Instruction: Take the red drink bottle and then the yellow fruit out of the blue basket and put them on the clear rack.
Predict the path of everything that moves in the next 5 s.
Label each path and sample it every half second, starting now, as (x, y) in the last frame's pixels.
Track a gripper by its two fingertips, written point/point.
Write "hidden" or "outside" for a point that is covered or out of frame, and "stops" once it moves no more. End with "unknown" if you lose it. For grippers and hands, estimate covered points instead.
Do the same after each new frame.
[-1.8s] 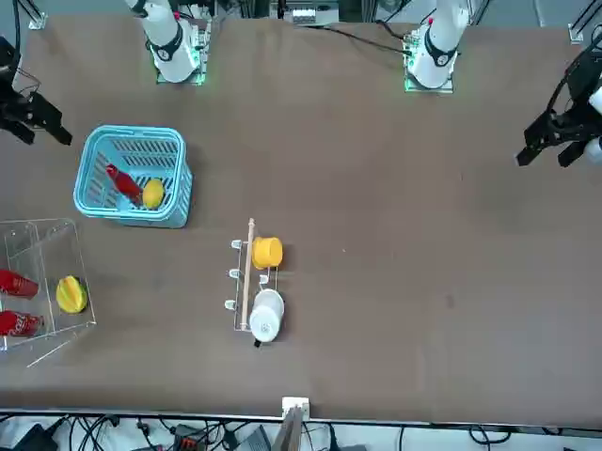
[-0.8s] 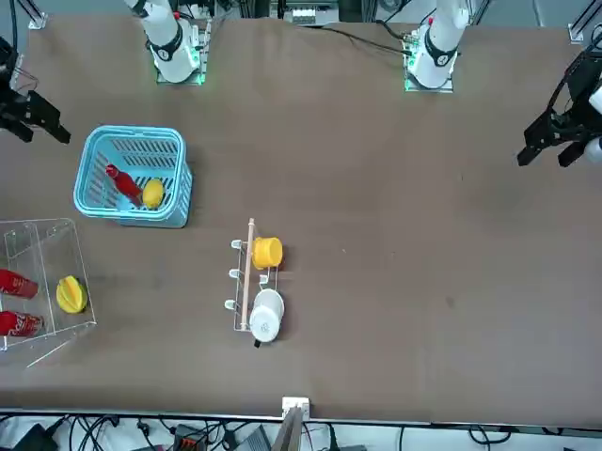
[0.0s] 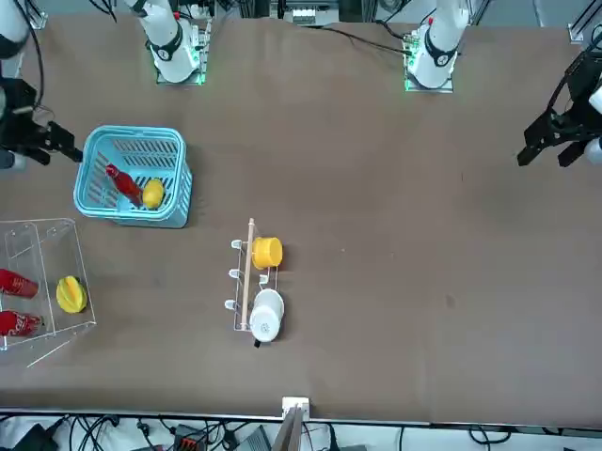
red drink bottle: (124, 184) (124, 184) (124, 184) (124, 184) (124, 184) (124, 184) (124, 184) (125, 185) (117, 182) (98, 176) (57, 180)
left gripper: (81, 159)/(46, 163) (100, 163)/(69, 167) (114, 166)/(85, 170) (121, 169)/(94, 172) (123, 171)/(99, 174) (124, 172)/(103, 176) (125, 174)/(106, 178) (125, 175)/(110, 179) (112, 170)/(101, 174) (90, 160)/(80, 165) (49, 163)/(38, 168)

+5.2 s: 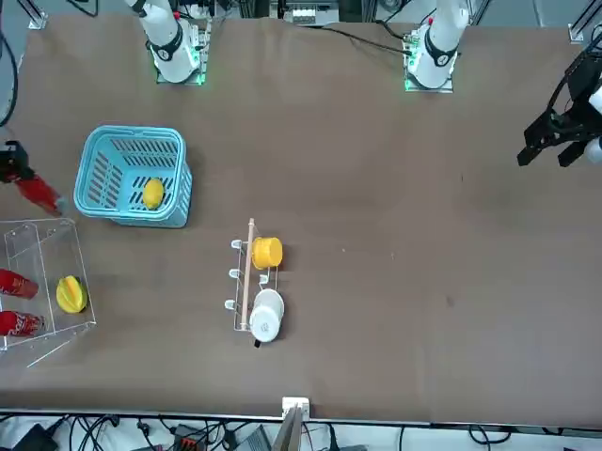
red drink bottle: (39, 192) (12, 210) (2, 226) (3, 235) (6, 237) (8, 237) (8, 242) stops
left gripper: (31, 174)/(19, 179) (2, 191)/(0, 197) outside outside outside outside outside outside (40, 191)/(2, 202) (63, 187)/(27, 196) (108, 180)/(77, 183)

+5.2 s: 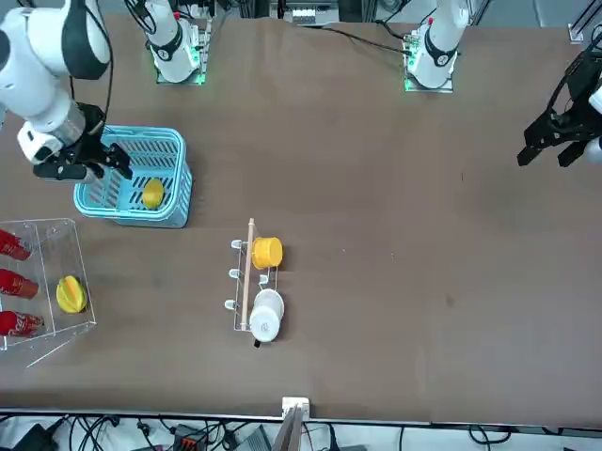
yellow lemon: (153, 194) (153, 194) (153, 194) (153, 194) (153, 194) (153, 194) (153, 194) (153, 194) (153, 196) (150, 197) (134, 182)
left gripper: (131, 177)/(102, 177) (143, 180)/(116, 179) (150, 187)/(124, 186) (157, 192)/(132, 192) (162, 194)/(139, 193) (165, 193)/(141, 194) (165, 193)/(142, 194) (166, 193)/(142, 194) (165, 194)/(142, 194) (163, 195)/(138, 195) (148, 178)/(123, 179)

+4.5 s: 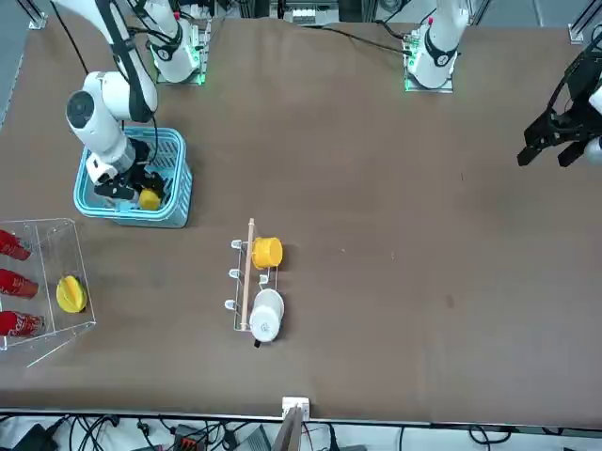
yellow lemon: (150, 197) (134, 182) (111, 175) (88, 192) (70, 217) (65, 231) (66, 242) (64, 246) stops
left gripper: (163, 195)/(138, 195) (148, 178)/(123, 179) (127, 170)/(98, 171) (104, 184)/(76, 189) (85, 205)/(60, 218) (78, 218)/(56, 236) (79, 229)/(58, 249) (78, 233)/(58, 255) (76, 234)/(57, 257) (75, 235)/(57, 261) (70, 235)/(49, 265)

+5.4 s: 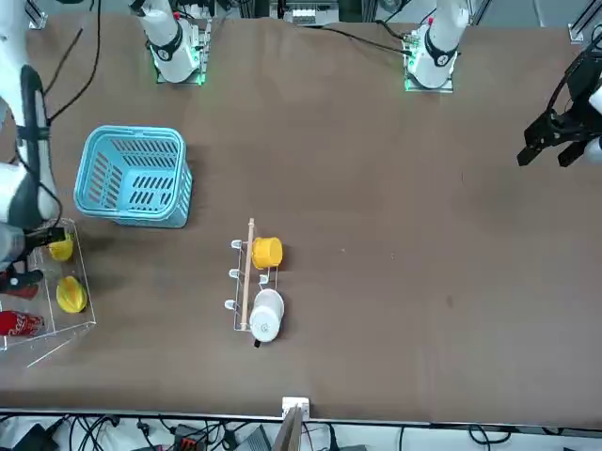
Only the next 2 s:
left gripper: (65, 235)/(41, 269) (49, 234)/(15, 256) (61, 219)/(22, 222) (58, 179)/(17, 180) (73, 149)/(34, 150)

